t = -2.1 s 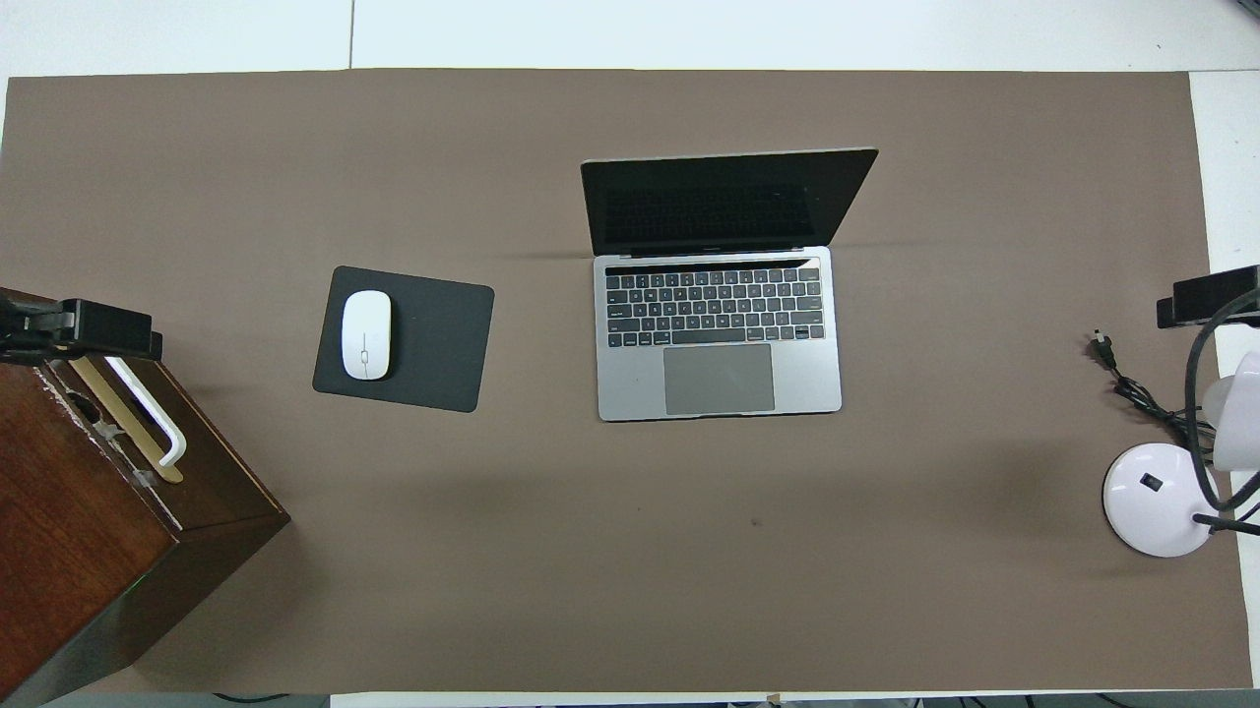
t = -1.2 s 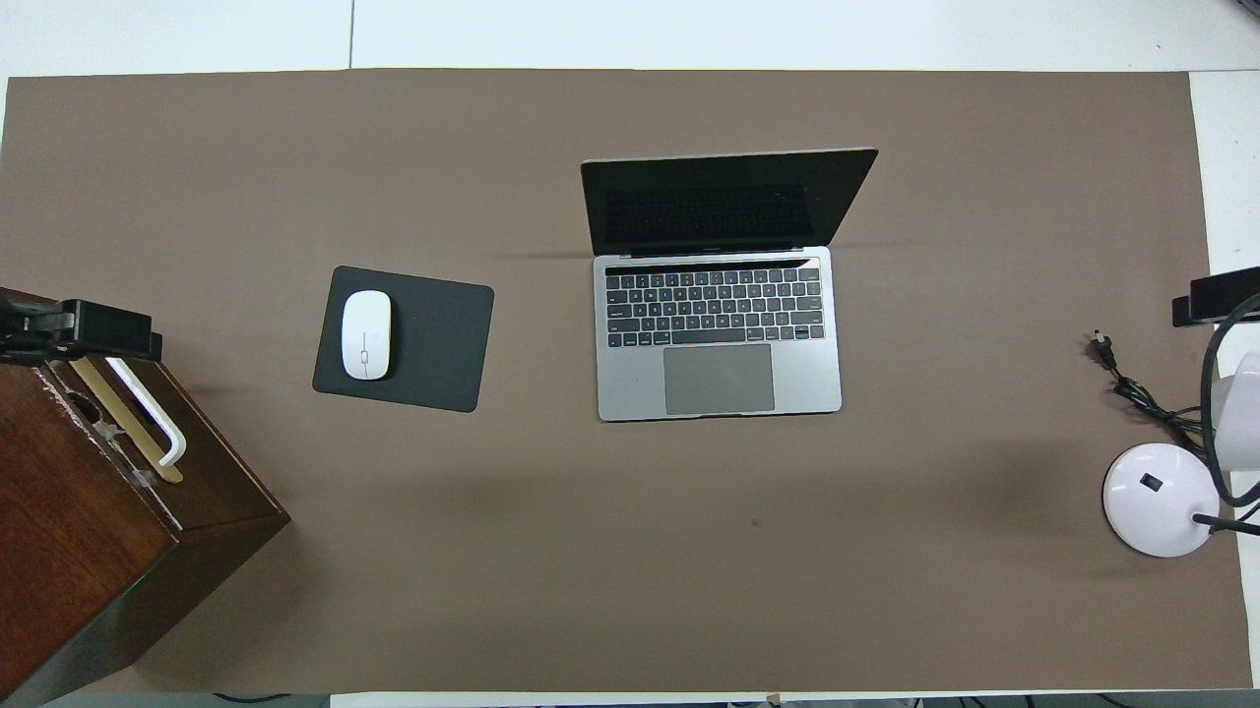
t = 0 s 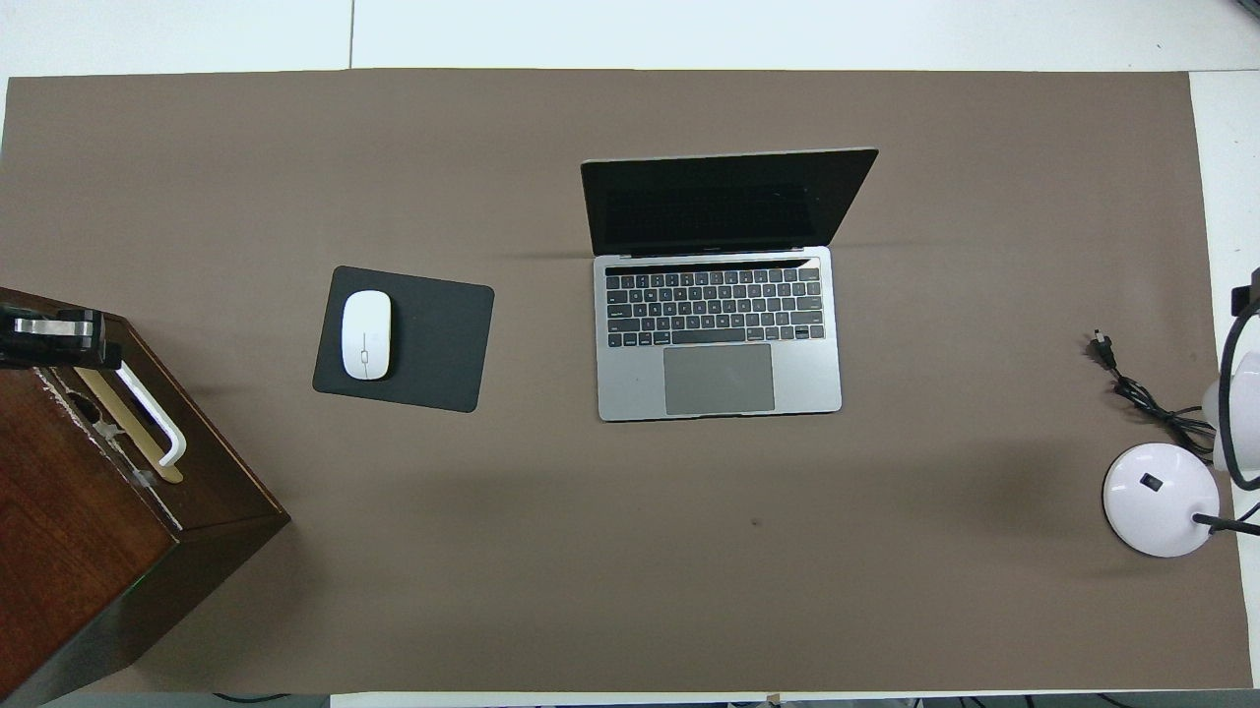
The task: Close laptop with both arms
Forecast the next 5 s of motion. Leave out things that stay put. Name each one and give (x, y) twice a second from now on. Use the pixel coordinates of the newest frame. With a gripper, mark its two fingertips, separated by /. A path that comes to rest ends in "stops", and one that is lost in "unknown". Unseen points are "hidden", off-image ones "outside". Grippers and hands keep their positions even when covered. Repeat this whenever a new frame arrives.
robot's left gripper: (109, 355)/(108, 355) (164, 342)/(163, 342) (269, 361)/(268, 361) (381, 356)/(380, 356) (499, 337)/(498, 337) (552, 335)/(551, 335) (594, 353)/(593, 353) (611, 371)/(611, 371) (618, 378)/(618, 378) (621, 376)/(621, 375) (610, 373)/(609, 372)
robot's right gripper: outside/(1238, 302) outside (1256, 176)/(1255, 176) (1152, 117)/(1151, 117) (1080, 105)/(1080, 105) (996, 102)/(995, 102) (909, 112)/(908, 112) (868, 118)/(867, 118) (808, 133)/(808, 133) (728, 160)/(727, 160) (724, 164)/(724, 165)

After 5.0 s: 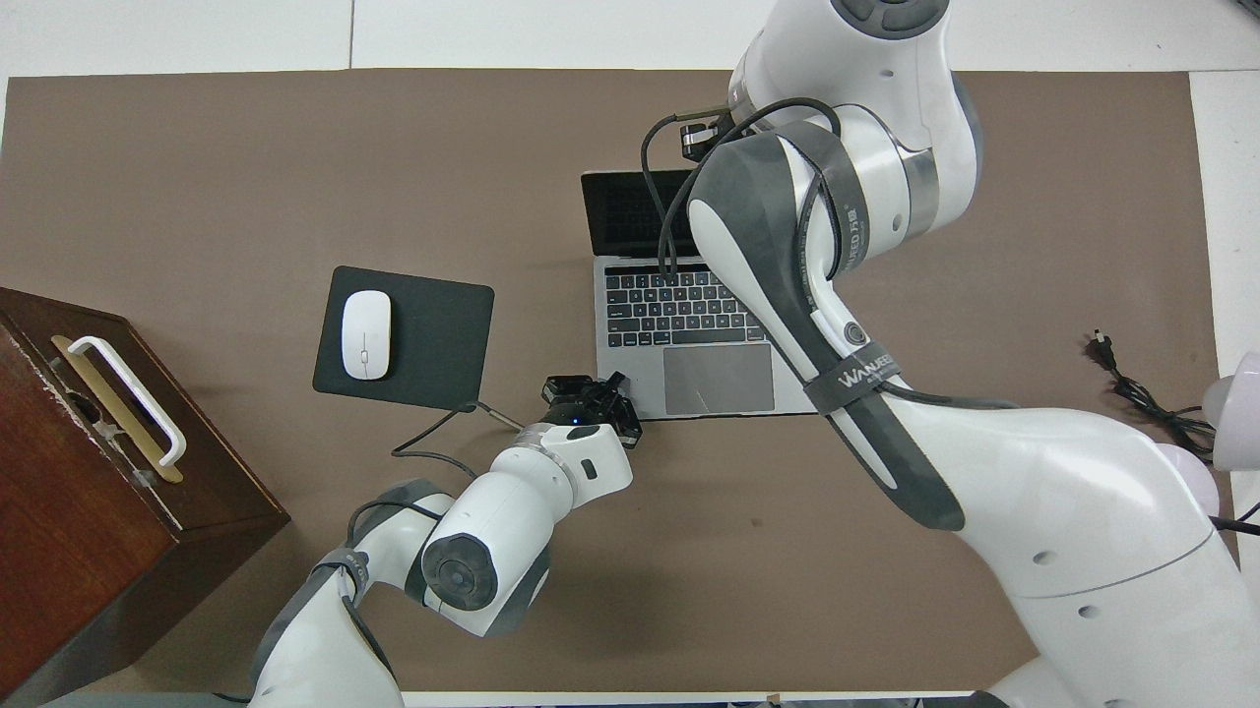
silver laptop: (721, 289) (719, 307) (717, 328) stops
robot's right gripper: (725, 164)/(725, 164) (725, 190)/(724, 190) (728, 237)/(727, 237) (730, 254)/(729, 254) (725, 273)/(724, 273) (728, 301)/(727, 301) (731, 312)/(730, 312) (732, 315)/(731, 315) (735, 311)/(735, 311) (871, 262)/(870, 262) (1086, 241)/(1085, 241)

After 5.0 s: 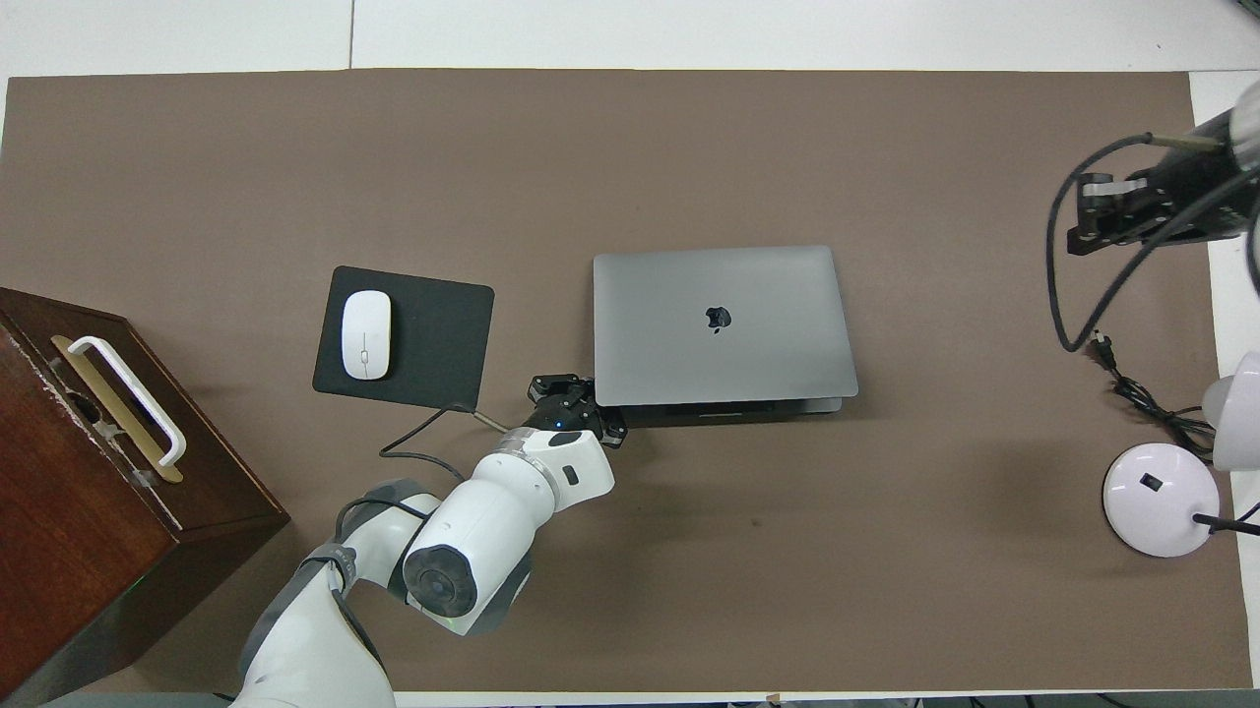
robot's left gripper: (607, 373)/(606, 372) (608, 375)/(607, 374) (607, 403)/(606, 403) (574, 448)/(574, 448) (507, 453)/(506, 453) (359, 413)/(359, 413) (242, 387)/(194, 377) (140, 369)/(40, 368) (104, 317)/outside (136, 319)/(34, 322) (148, 335)/(48, 337)
robot's right gripper: (1070, 242)/(1069, 242) (1184, 242)/(1153, 239) (1237, 253)/(1133, 242) (1240, 273)/(1134, 263) (1225, 282)/(1119, 274) (1233, 284)/(1122, 280) (1249, 288)/(1137, 283) stops

